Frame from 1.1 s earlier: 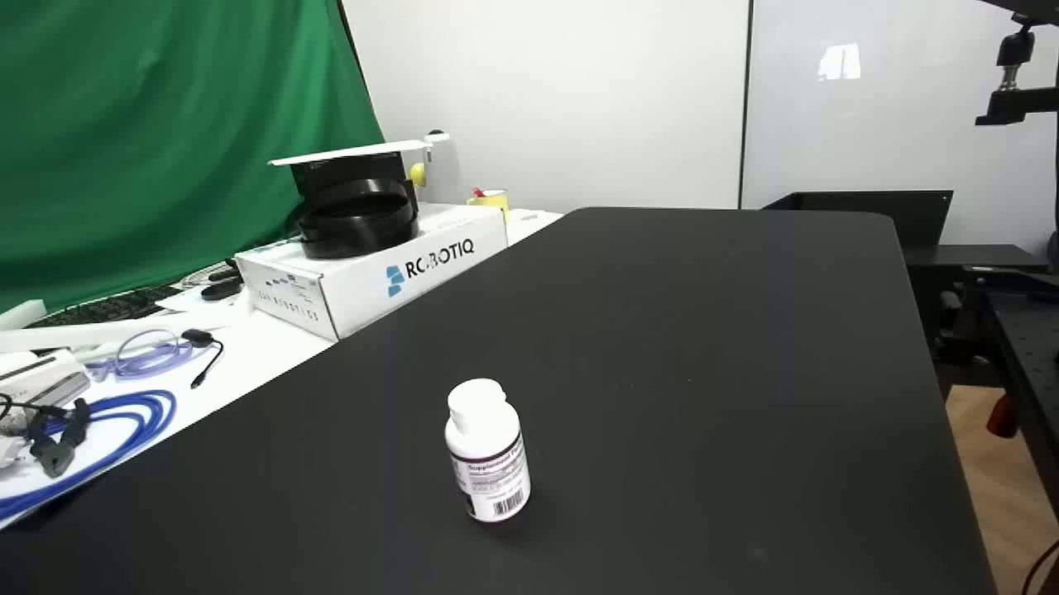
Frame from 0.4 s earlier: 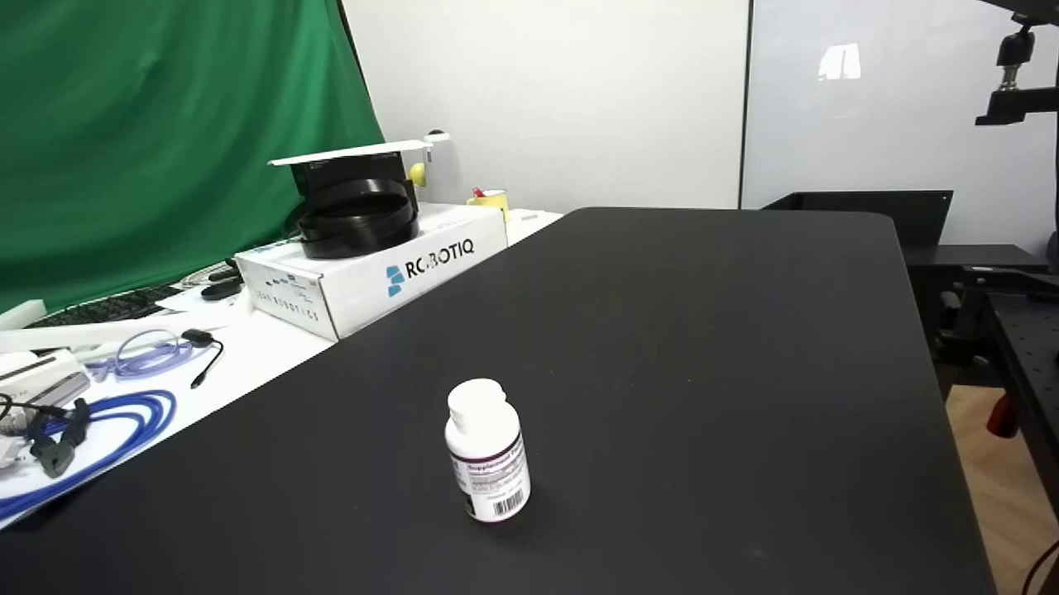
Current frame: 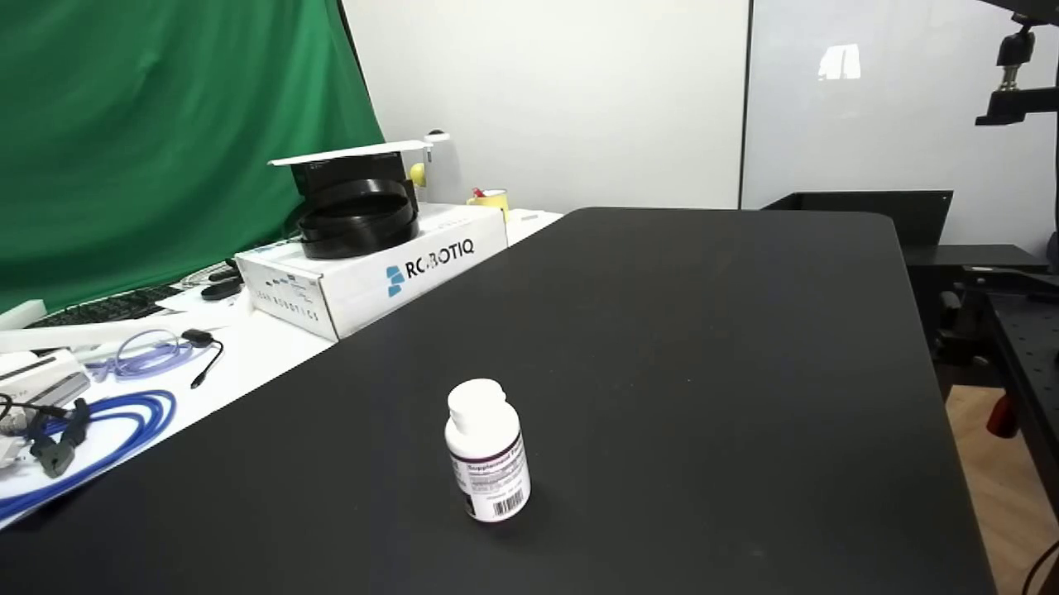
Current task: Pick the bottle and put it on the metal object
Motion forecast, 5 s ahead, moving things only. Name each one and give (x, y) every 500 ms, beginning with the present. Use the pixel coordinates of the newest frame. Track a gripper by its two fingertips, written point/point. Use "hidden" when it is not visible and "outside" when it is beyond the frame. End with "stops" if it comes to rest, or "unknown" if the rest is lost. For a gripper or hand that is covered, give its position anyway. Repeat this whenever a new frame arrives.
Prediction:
white supplement bottle: (487, 451) (487, 451) (487, 451) (487, 451) (487, 451) (487, 451) (487, 451) (487, 451) (487, 451) (482, 453) (433, 447)
black Robotiq gripper: outside outside (490, 44)/(582, 54) (439, 66)/(544, 73) (427, 96)/(534, 93) (407, 217)/(525, 195) (400, 322)/(526, 286) (405, 364)/(526, 324) (409, 407)/(526, 362) (432, 433)/(515, 394) (397, 427)/(461, 398)

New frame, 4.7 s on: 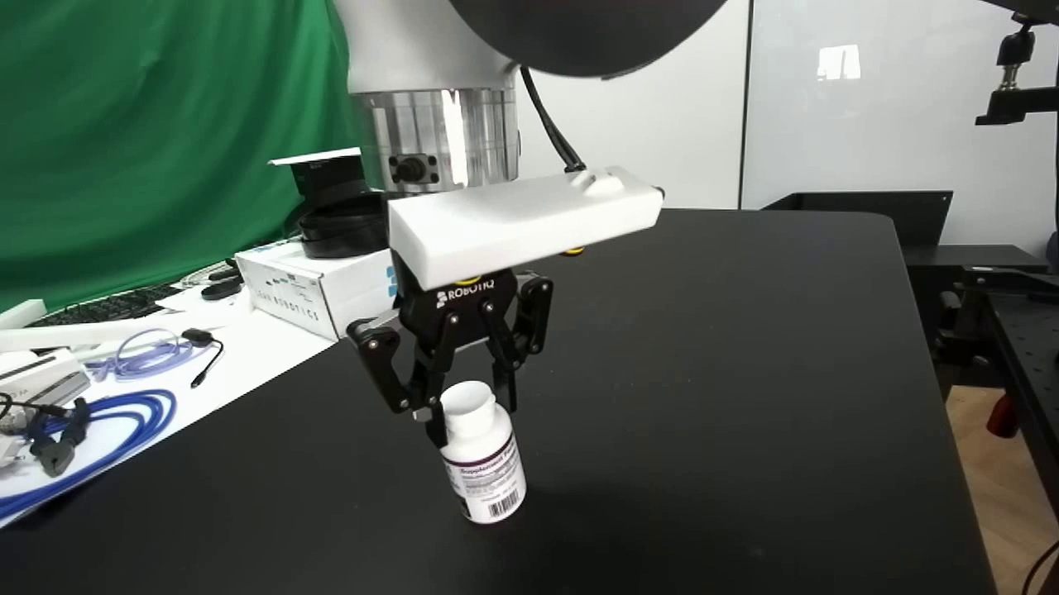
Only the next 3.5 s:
white supplement bottle: (480, 455) (410, 444) (244, 466) (71, 491) hidden hidden hidden hidden
black Robotiq gripper: (440, 443)/(508, 407) (375, 420)/(438, 394) (209, 433)/(276, 400) (35, 448)/(107, 407) outside outside outside (0, 504)/(33, 451)

